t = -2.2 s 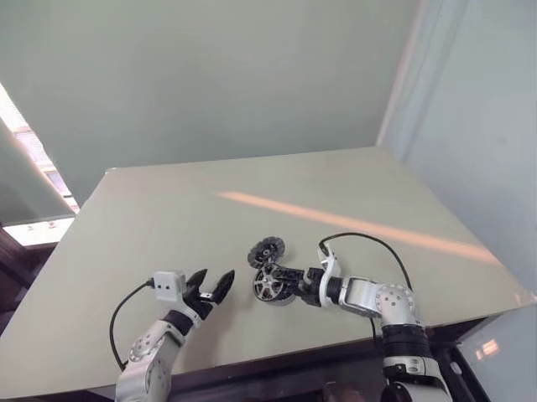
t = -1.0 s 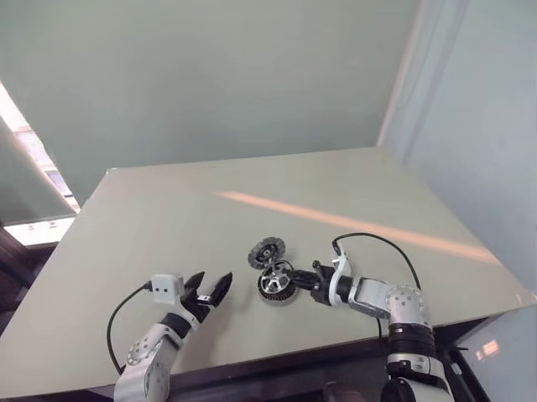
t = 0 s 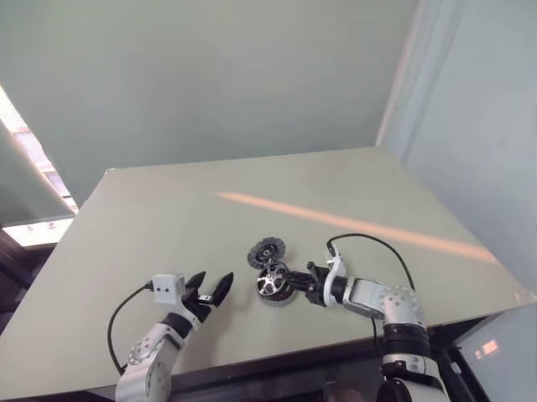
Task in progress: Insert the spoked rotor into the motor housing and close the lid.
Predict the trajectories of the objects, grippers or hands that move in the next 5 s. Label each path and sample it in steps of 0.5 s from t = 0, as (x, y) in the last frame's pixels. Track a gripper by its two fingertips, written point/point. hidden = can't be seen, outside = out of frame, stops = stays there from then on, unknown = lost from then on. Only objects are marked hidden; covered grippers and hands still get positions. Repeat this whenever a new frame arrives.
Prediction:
round grey motor lid: (267, 252) (268, 253) (269, 253) (268, 253) (269, 253) (270, 253) (270, 253) (270, 254) (271, 253) (273, 253) (279, 252)
left gripper: (206, 271)/(233, 272) (207, 271)/(234, 272) (209, 271)/(236, 272) (210, 272)/(237, 273) (210, 273)/(238, 275) (212, 273)/(240, 275) (214, 271)/(241, 274) (216, 271)/(243, 275) (216, 275)/(243, 278) stops
right gripper: (283, 276)/(285, 281) (279, 272)/(286, 282) (285, 272)/(298, 277) (283, 280)/(296, 270) (279, 277)/(289, 265) (289, 279)/(293, 264) (303, 301)/(304, 268) (315, 321)/(310, 272) (311, 318)/(301, 274) (307, 313)/(294, 275) (307, 310)/(295, 273)

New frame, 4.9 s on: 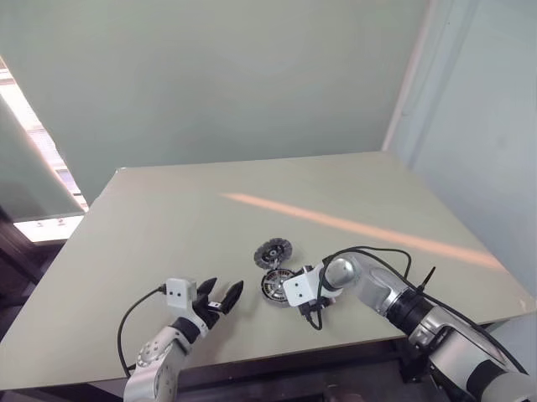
silver spoked rotor: (280, 285) (285, 275) (282, 286) (277, 295) hidden hidden (272, 299) stops
round motor housing: (280, 287) (286, 276) (282, 288) (278, 298) (274, 299) stops
round grey motor lid: (273, 253) (305, 250) (303, 260) (303, 269) (300, 271) (293, 271) (285, 274) (286, 275) (277, 282) (273, 286) (273, 286)
left gripper: (216, 278)/(243, 281) (216, 279)/(243, 281) (216, 277)/(242, 280) (211, 275)/(238, 278) (207, 275)/(234, 277) (207, 276)/(234, 278) (213, 280)/(232, 281) (223, 291)/(233, 292) (230, 298)/(233, 298) (230, 297)/(233, 297) (232, 304)/(235, 304)
right gripper: (306, 311)/(294, 275) (310, 308)/(300, 264) (304, 315)/(296, 273) (287, 320)/(284, 279) (268, 319)/(273, 280) (264, 318)/(270, 283) (247, 291)/(265, 263) (274, 281)/(289, 259) (275, 289)/(290, 266) (266, 295)/(279, 268) (267, 297)/(277, 269)

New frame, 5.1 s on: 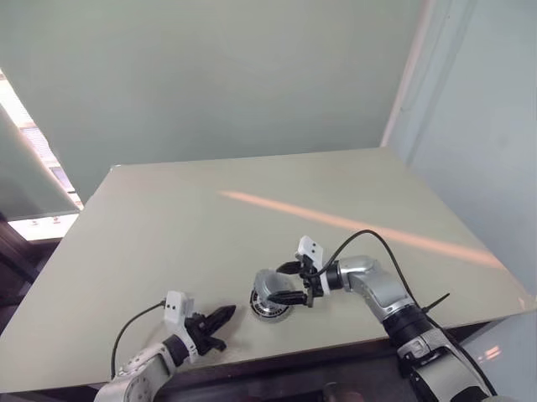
round grey motor lid: (273, 286) (270, 292) (270, 295) (271, 298) (272, 299) (271, 299) stops
right gripper: (267, 297)/(276, 270) (267, 302)/(274, 276) (268, 306)/(272, 278) (268, 308)/(273, 281) (267, 309)/(274, 281) (266, 307)/(274, 283) (264, 309)/(271, 285) stops

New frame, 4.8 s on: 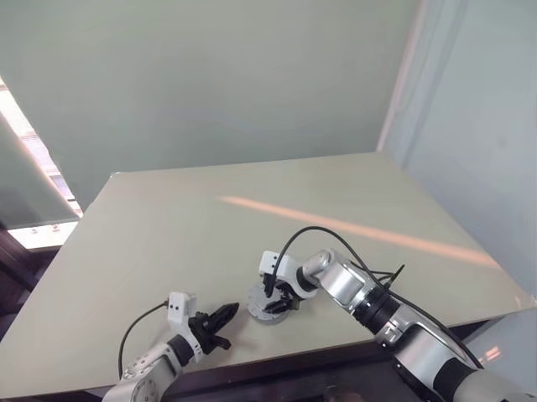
left gripper: (236, 303)/(239, 303) (238, 304)/(241, 304) (240, 304)/(243, 305) (241, 303)/(245, 303) (242, 302)/(245, 302) (242, 303)/(245, 304) (248, 304)/(252, 305) (254, 304)/(258, 305) (257, 301)/(260, 303) stops
right gripper: (263, 310)/(268, 286) (264, 311)/(269, 287) (266, 312)/(271, 288) (268, 312)/(273, 288) (268, 312)/(274, 287) (268, 313)/(273, 288) (268, 313)/(273, 289) (270, 313)/(273, 290) (270, 315)/(277, 287) (270, 300)/(281, 285) (279, 286)/(295, 287)

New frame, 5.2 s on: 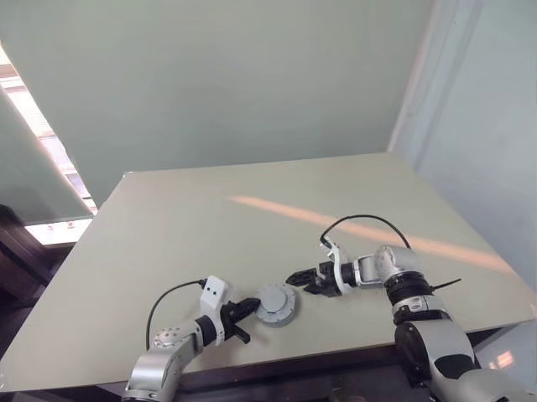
round motor housing: (275, 307) (275, 307) (274, 305) (274, 304) (267, 304) (249, 281) (241, 281) (239, 279) (239, 278) (225, 274) (190, 268)
round grey motor lid: (275, 302) (274, 302) (271, 299) (270, 298) (264, 299) (248, 276) (240, 277) (238, 274) (238, 273) (224, 270) (190, 265)
left gripper: (258, 298)/(261, 300) (258, 298)/(261, 300) (255, 299)/(258, 301) (251, 297)/(256, 301) (217, 281)/(220, 282) (228, 272)/(225, 285) (245, 267)/(239, 283) (246, 264)/(240, 280) (245, 263)/(239, 279) (232, 260)/(227, 276) (201, 257)/(194, 271)
right gripper: (285, 281)/(303, 289) (274, 296)/(294, 308) (280, 293)/(289, 302) (282, 292)/(286, 300) (279, 292)/(283, 301) (265, 272)/(270, 283) (257, 272)/(262, 282) (256, 269)/(261, 280) (252, 265)/(261, 280) (266, 271)/(274, 276) (265, 290)/(279, 262)

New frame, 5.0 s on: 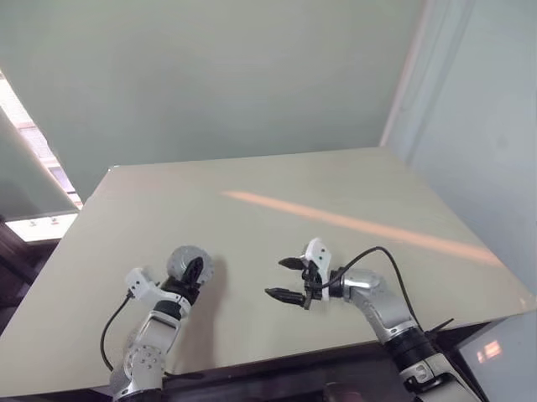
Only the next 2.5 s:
round motor housing: (190, 268) (180, 274) (171, 281) (147, 283) (143, 283) (138, 286)
round grey motor lid: (190, 265) (180, 271) (170, 278) (146, 280) (142, 280) (136, 283)
left gripper: (201, 257)/(194, 271) (191, 264)/(182, 275) (192, 268)/(168, 275) (162, 266)/(133, 271) (167, 257)/(148, 263) (196, 245)/(227, 255)
right gripper: (265, 290)/(279, 262) (268, 296)/(279, 265) (270, 296)/(283, 266) (272, 298)/(285, 269) (279, 294)/(292, 267) (300, 272)/(317, 250)

